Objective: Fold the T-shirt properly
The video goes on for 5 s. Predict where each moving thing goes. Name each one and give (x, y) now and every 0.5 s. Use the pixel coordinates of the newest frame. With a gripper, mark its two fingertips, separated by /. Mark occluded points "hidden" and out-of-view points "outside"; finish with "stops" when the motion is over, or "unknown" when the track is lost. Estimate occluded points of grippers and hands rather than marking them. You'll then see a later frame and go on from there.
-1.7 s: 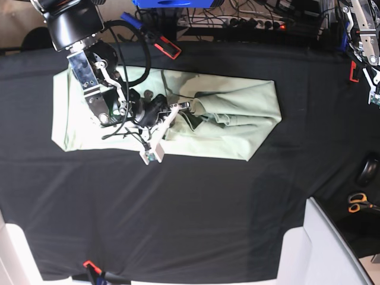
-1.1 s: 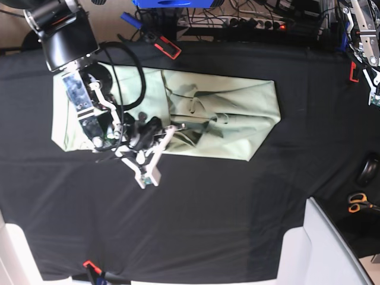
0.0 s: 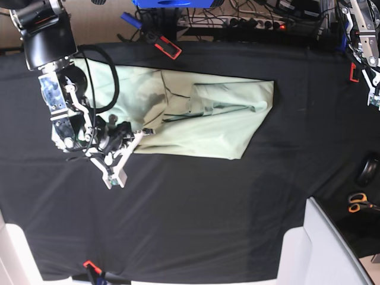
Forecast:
light green T-shirt: (160, 111) (160, 111) (160, 111) (160, 111) (160, 111) (159, 111) (157, 111) (155, 111) (153, 111) (151, 111) (149, 111)
robot's right gripper: (134, 142)/(133, 143) (134, 143)/(115, 144) (192, 87)/(171, 92) (208, 82)/(189, 88) (207, 89)/(191, 94) (199, 88)/(198, 88) (191, 85)/(190, 85) (174, 84)/(174, 84) (158, 79)/(158, 79) (156, 87)/(156, 87) (142, 100)/(141, 100)

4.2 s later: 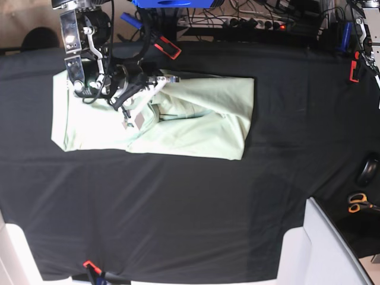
robot's right gripper: (159, 79)/(159, 79) (157, 89)/(157, 89) (129, 96)/(128, 96) (131, 81)/(131, 81) (140, 76)/(133, 74) (134, 123)/(114, 116) (153, 129)/(133, 125) (174, 124)/(153, 123) (179, 132)/(158, 129) (175, 129)/(155, 126) (159, 126)/(158, 126)

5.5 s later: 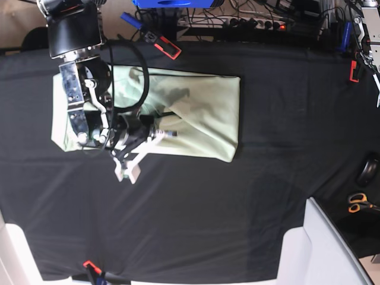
light green T-shirt: (147, 111) (146, 110) (146, 110) (146, 110) (146, 110) (146, 110) (146, 110) (148, 110) (151, 111) (147, 111) (102, 112)
robot's right gripper: (154, 130)/(153, 130) (138, 130)/(135, 129) (80, 146)/(62, 139) (60, 110)/(38, 107) (73, 107)/(53, 103) (82, 94)/(62, 93) (94, 92)/(73, 94) (91, 103)/(73, 102) (117, 97)/(98, 99) (106, 96)/(103, 96) (53, 105)/(50, 105)

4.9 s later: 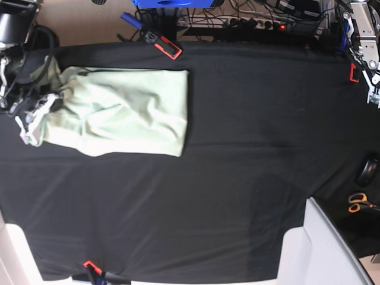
light green T-shirt: (110, 110) (90, 117) (100, 117) (103, 118) (105, 120) (112, 121) (120, 121) (124, 120) (129, 119) (135, 118) (135, 118)
robot's left gripper: outside outside outside (376, 68)/(376, 68) (362, 73)/(362, 73) (361, 77)/(361, 77) (359, 81)/(359, 81) (357, 75)/(357, 75) (357, 75)/(357, 75) (357, 77)/(356, 77) (337, 74)/(337, 74)
robot's right gripper: (60, 101)/(57, 102) (51, 119)/(47, 119) (85, 118)/(82, 117) (65, 116)/(61, 116) (73, 122)/(69, 123) (93, 126)/(90, 128) (112, 124)/(108, 125) (124, 117)/(121, 118) (153, 117)/(128, 127) (188, 118)/(153, 127) (136, 143)/(98, 143)

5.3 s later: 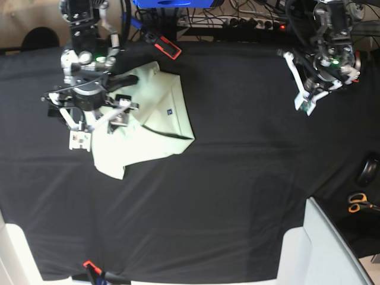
robot's left gripper: (296, 75)/(292, 72) (240, 93)/(213, 81) (183, 87)/(158, 76) (170, 93)/(148, 81) (212, 99)/(189, 97) (173, 101)/(150, 95) (164, 99)/(140, 93) (193, 99)/(172, 102) (169, 98)/(144, 102) (163, 100)/(137, 102) (147, 97)/(134, 97)
robot's right gripper: (110, 129)/(76, 124) (102, 119)/(69, 115) (102, 110)/(70, 106) (102, 107)/(69, 103) (103, 107)/(71, 103) (102, 106)/(70, 102) stops

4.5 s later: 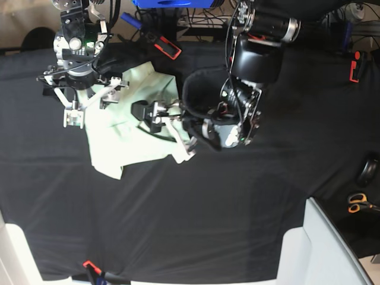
light green T-shirt: (132, 120) (129, 120) (134, 121) (151, 134) (183, 137) (189, 151) (172, 150) (164, 144) (169, 149) (172, 153) (172, 153)
robot's left gripper: (163, 100)/(137, 102) (147, 97)/(134, 97) (156, 99)/(152, 99) (175, 129)/(172, 126) (217, 138)/(216, 134) (222, 165)/(222, 160) (200, 167)/(201, 163) (188, 169)/(189, 165) (194, 191)/(201, 166) (178, 219)/(182, 193) (254, 135)/(254, 135)
robot's right gripper: (102, 104)/(70, 100) (102, 104)/(70, 100) (87, 107)/(56, 101) (85, 106)/(54, 100) (76, 107)/(45, 99) (76, 114)/(45, 106) (75, 116)/(44, 108) (78, 114)/(47, 107) (78, 114)/(48, 107) (79, 110)/(48, 103) (62, 79)/(61, 79)

